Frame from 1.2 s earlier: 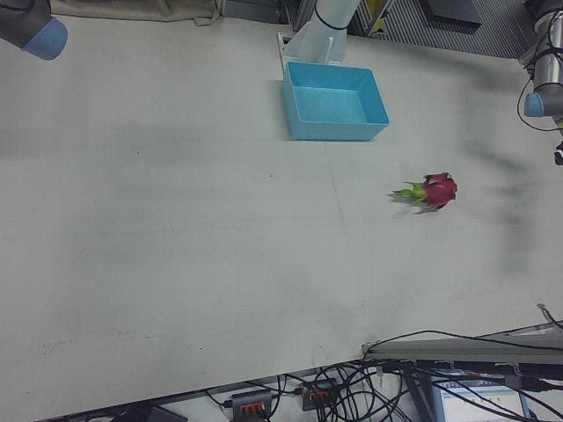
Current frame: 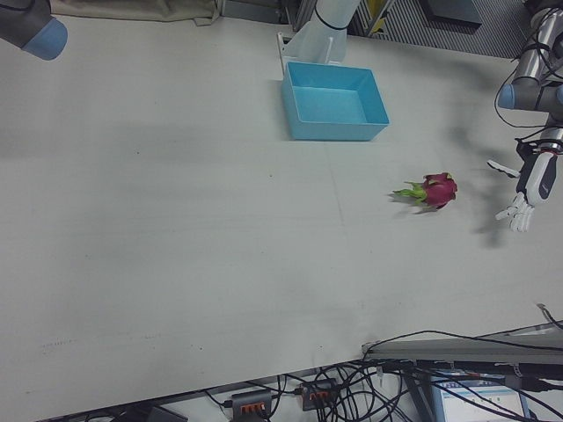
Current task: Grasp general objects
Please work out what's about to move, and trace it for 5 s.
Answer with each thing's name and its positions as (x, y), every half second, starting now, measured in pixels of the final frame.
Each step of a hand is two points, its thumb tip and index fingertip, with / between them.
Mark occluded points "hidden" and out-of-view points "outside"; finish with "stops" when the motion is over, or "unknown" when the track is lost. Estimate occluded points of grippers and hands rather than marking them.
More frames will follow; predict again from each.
white five-fingered robot hand: (488, 162)/(496, 217) (474, 158)/(480, 213) (460, 154)/(463, 209) (446, 150)/(449, 206) (437, 148)/(446, 208) (434, 154)/(450, 213) (432, 159)/(453, 218) (429, 162)/(447, 217) (425, 164)/(438, 213) (423, 167)/(432, 210) (423, 172)/(434, 207)

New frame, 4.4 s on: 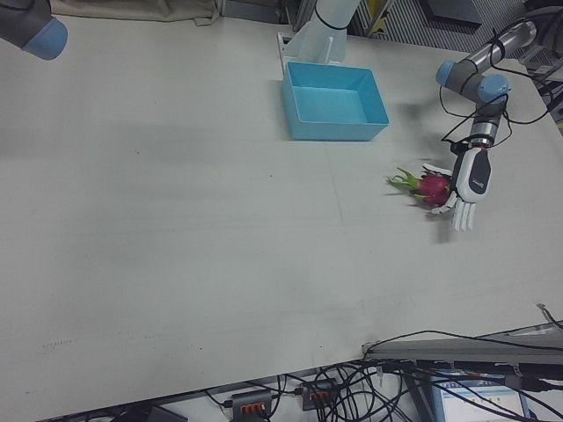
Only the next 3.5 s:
pink dragon fruit: (428, 187) (428, 187) (428, 182) (419, 160) (407, 131) (393, 101) (381, 87) (369, 81)
white five-fingered robot hand: (423, 165)/(432, 211) (423, 170)/(434, 208) (423, 170)/(433, 201) (425, 146)/(419, 180) (417, 120)/(401, 154) (406, 93)/(382, 126) (393, 80)/(367, 112) (380, 72)/(353, 104)

